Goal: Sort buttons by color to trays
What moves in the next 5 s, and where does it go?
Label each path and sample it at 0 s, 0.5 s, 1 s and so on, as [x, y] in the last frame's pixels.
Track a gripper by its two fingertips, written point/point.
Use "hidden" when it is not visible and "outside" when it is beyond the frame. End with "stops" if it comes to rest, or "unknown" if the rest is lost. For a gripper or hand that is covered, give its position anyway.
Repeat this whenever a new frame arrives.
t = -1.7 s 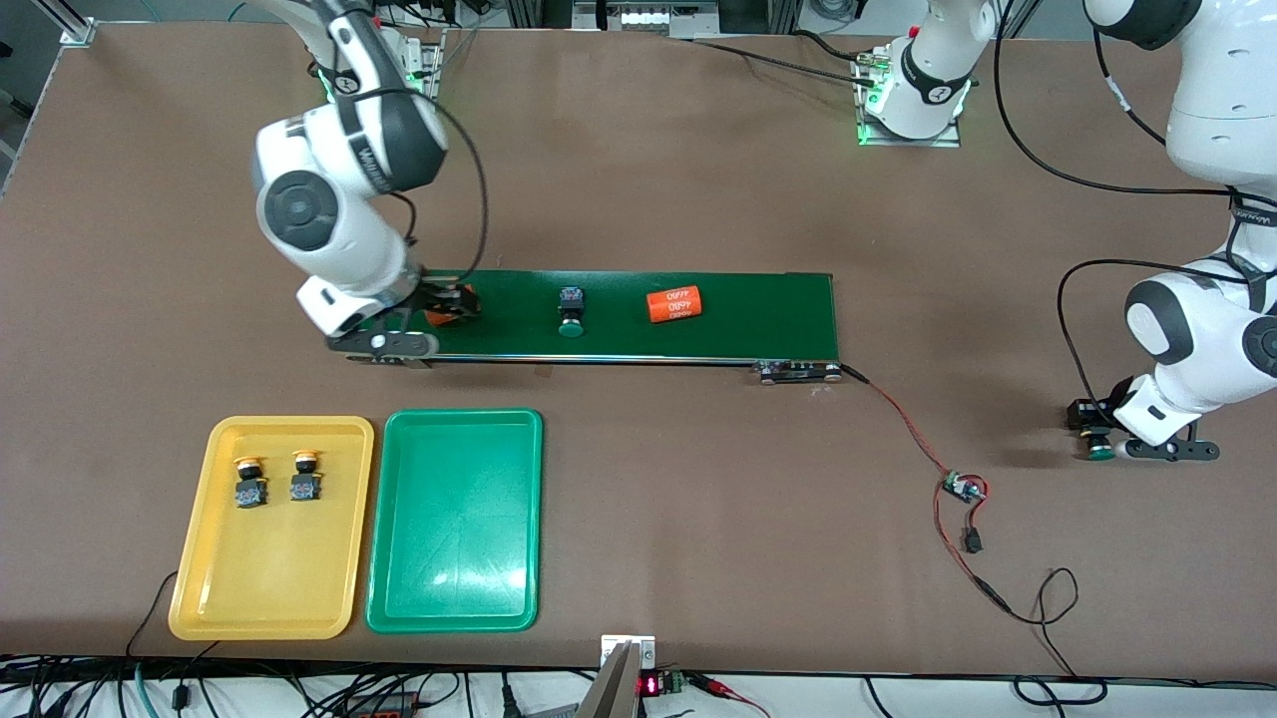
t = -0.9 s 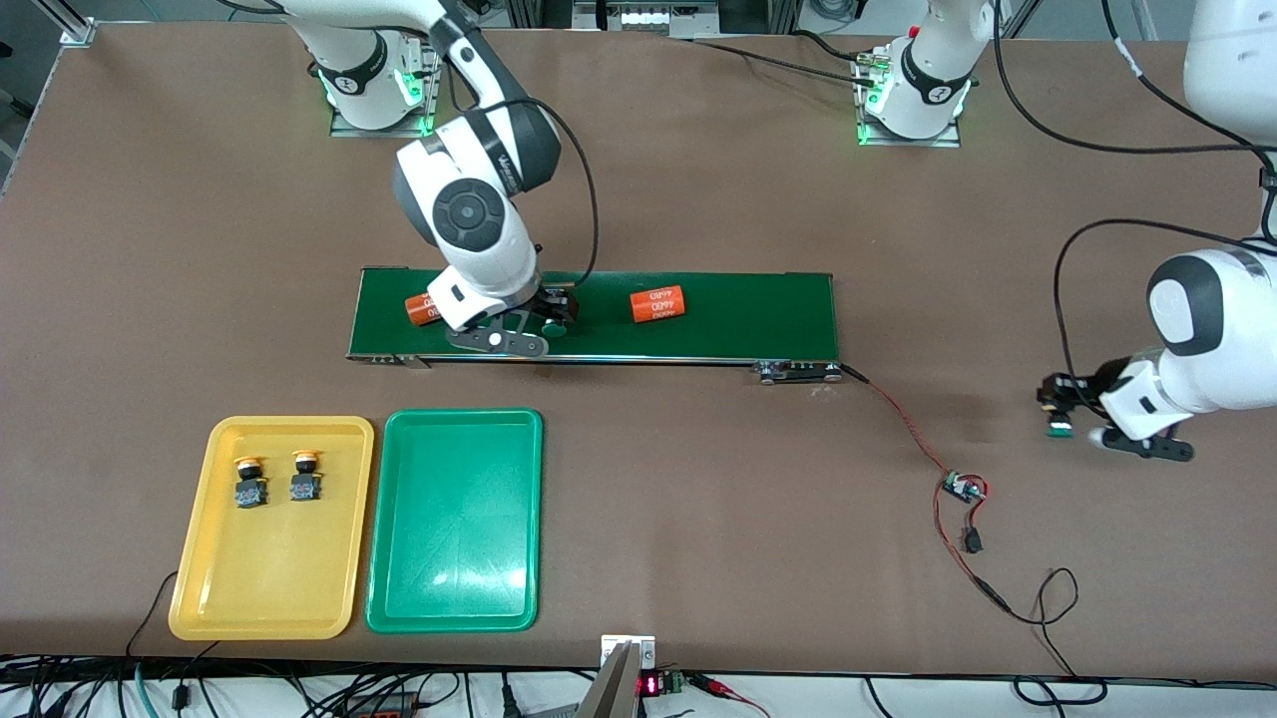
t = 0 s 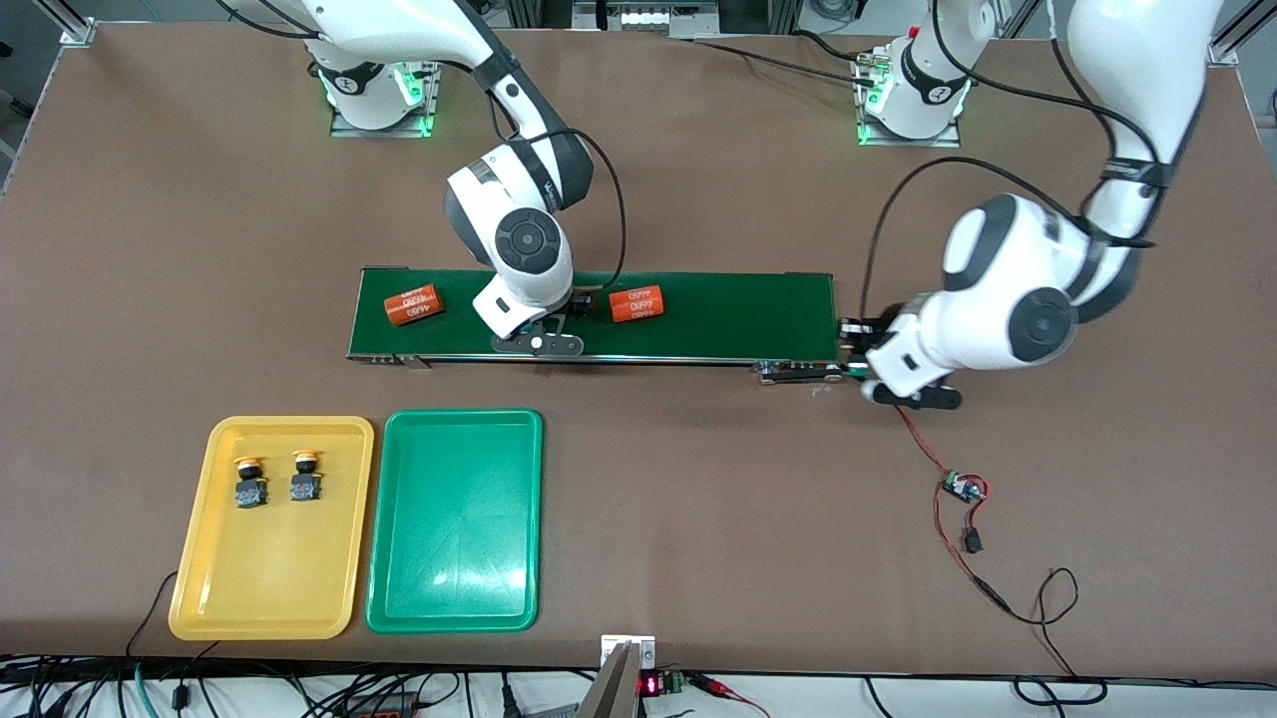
green push button with black body: [856, 351] [806, 330] [765, 315] [754, 315] [743, 315] [732, 315] [720, 315] [708, 315] [697, 315] [685, 315] [675, 315]
orange cylinder with white print: [411, 305] [402, 310] [392, 314] [381, 315] [373, 315] hidden hidden [299, 344] [297, 347] [297, 335] [297, 333]
orange cylinder with white print: [635, 303] [624, 303] [614, 304] [603, 308] [593, 311] [582, 313] [571, 312] [559, 311] [547, 311] [537, 311] hidden
robot's left gripper: [842, 334]/[865, 336] [770, 313]/[792, 315] [750, 303]/[773, 305] [774, 306]/[828, 306] [917, 315]/[982, 319] [1048, 299]/[1123, 308] [1082, 257]/[1164, 262] [1071, 258]/[1153, 263] stops
robot's right gripper: [519, 311]/[573, 315] [502, 316]/[556, 318] [505, 314]/[548, 315] [484, 324]/[508, 327] [407, 390]/[433, 396] [400, 450]/[424, 456] [416, 468]/[441, 473] [395, 468]/[450, 480] [427, 415]/[487, 428] [483, 363]/[542, 375] [501, 345]/[559, 356]

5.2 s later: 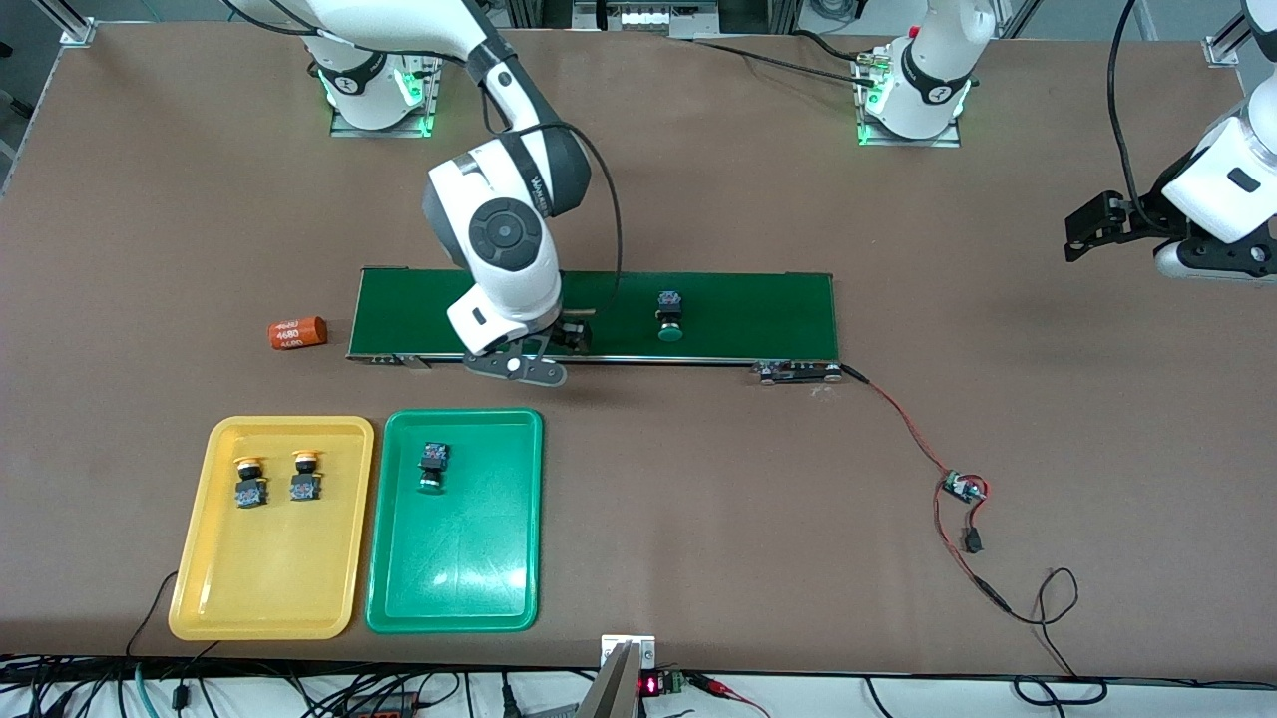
green push button with black body: [668, 315] [659, 315] [647, 315] [635, 315] [625, 315] [619, 315] hidden hidden hidden hidden hidden
orange cylinder with white print: hidden [509, 311] [497, 311] [487, 311] [475, 311] [463, 311] [451, 311] [440, 310] [429, 310] [418, 309] [405, 308]
robot's right gripper: [508, 339]/[566, 350] [542, 310]/[598, 319] [550, 303]/[604, 314] [552, 302]/[606, 312] [566, 293]/[620, 303] [570, 290]/[624, 301] [571, 302]/[623, 312] [578, 307]/[612, 314] [582, 313]/[605, 318] [501, 390]/[524, 396] [462, 462]/[486, 468]

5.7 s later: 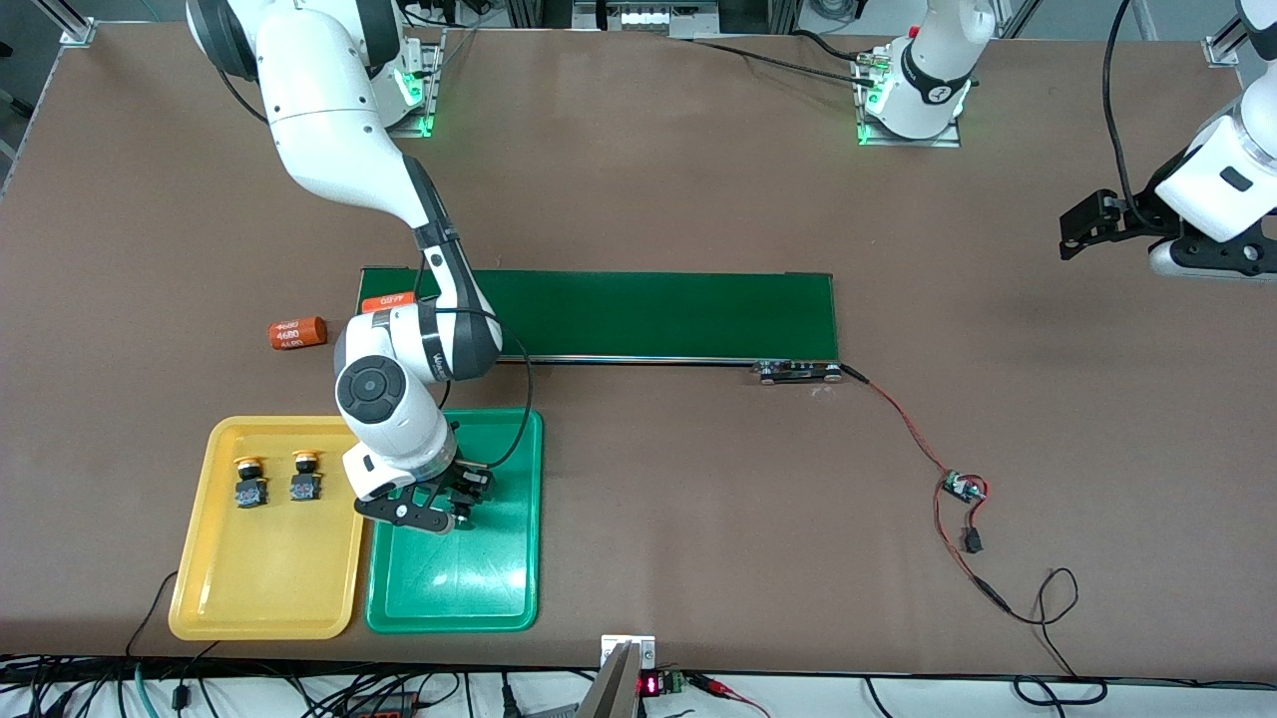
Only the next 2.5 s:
orange cylinder with white print: [389, 307] [378, 307] [367, 307] [356, 307] [330, 321] [317, 354]
robot's right gripper: [436, 488]/[476, 497] [374, 457]/[433, 475] [239, 422]/[308, 437] [67, 368]/[141, 376] [52, 292]/[128, 297] [55, 268]/[133, 273]

